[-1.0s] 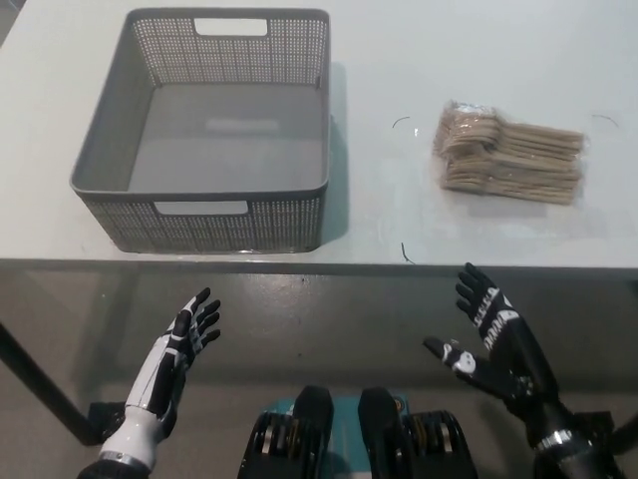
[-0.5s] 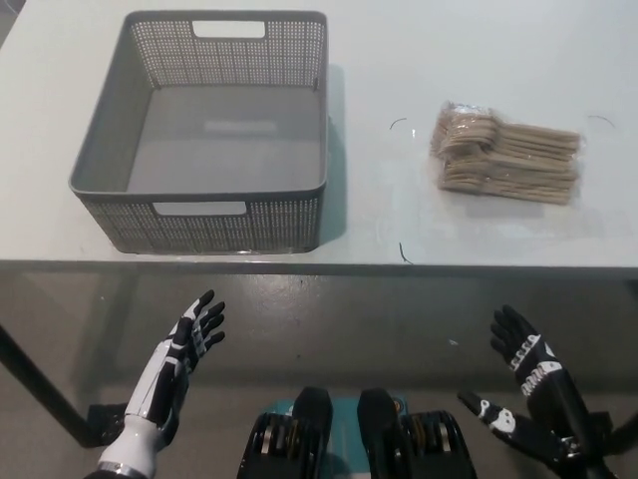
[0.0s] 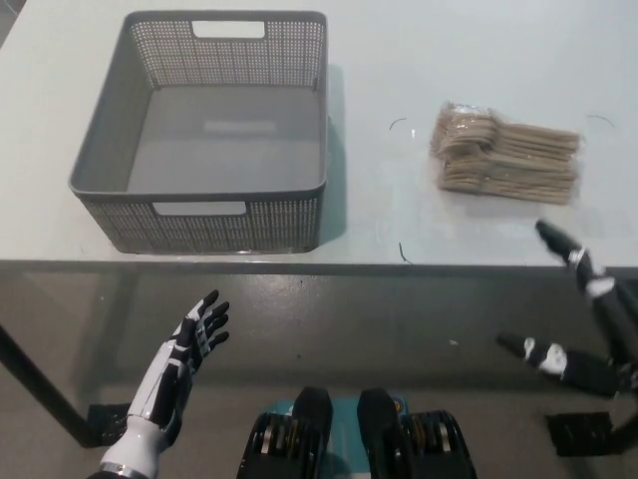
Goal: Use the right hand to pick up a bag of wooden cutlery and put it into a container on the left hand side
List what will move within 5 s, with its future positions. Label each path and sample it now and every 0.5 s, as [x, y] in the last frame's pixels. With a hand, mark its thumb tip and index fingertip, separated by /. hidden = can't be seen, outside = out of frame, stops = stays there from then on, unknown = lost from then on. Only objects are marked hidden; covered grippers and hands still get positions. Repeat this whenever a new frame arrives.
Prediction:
bag of wooden cutlery: [506, 155] [506, 155] [506, 155] [506, 155] [506, 155] [506, 155] [506, 157] [504, 162] [500, 164] [487, 148] [458, 88]
left hand: [189, 320]/[216, 292] [188, 321]/[214, 294] [188, 325]/[215, 298] [188, 329]/[215, 303] [186, 336]/[213, 310] [187, 339]/[213, 313] [187, 341]/[214, 315] [187, 343]/[214, 317] [188, 343]/[215, 317] [188, 342]/[215, 317] [189, 352]/[216, 327]
right hand: [499, 339]/[539, 225] [533, 203]/[559, 97] [535, 106]/[550, 18] [522, 96]/[541, 8] [504, 71]/[529, 2] [493, 113]/[496, 40] [490, 156]/[495, 100] [493, 183]/[503, 129] [493, 190]/[502, 139] [485, 173]/[490, 121] [451, 112]/[464, 60]

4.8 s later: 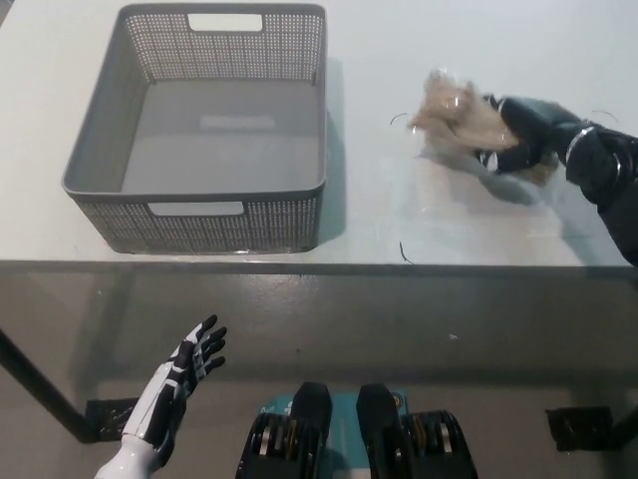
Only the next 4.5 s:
bag of wooden cutlery: [480, 130] [427, 26] [309, 3] [197, 37] [163, 102] [185, 149] [188, 168] stops
left hand: [188, 342]/[215, 317] [189, 366]/[216, 340] [192, 369]/[219, 343] [197, 374]/[223, 348] [200, 376]/[225, 350] [201, 376]/[226, 350] [201, 377]/[227, 351] [201, 378]/[226, 352] [197, 369]/[222, 344] [195, 362]/[221, 337]
right hand: [477, 156]/[485, 100] [411, 46]/[431, 0] [294, 17]/[319, 0] [195, 61]/[208, 9] [149, 83]/[157, 5] [185, 35]/[210, 0] outside [408, 190]/[445, 91] [437, 294]/[471, 195] [452, 384]/[480, 298]

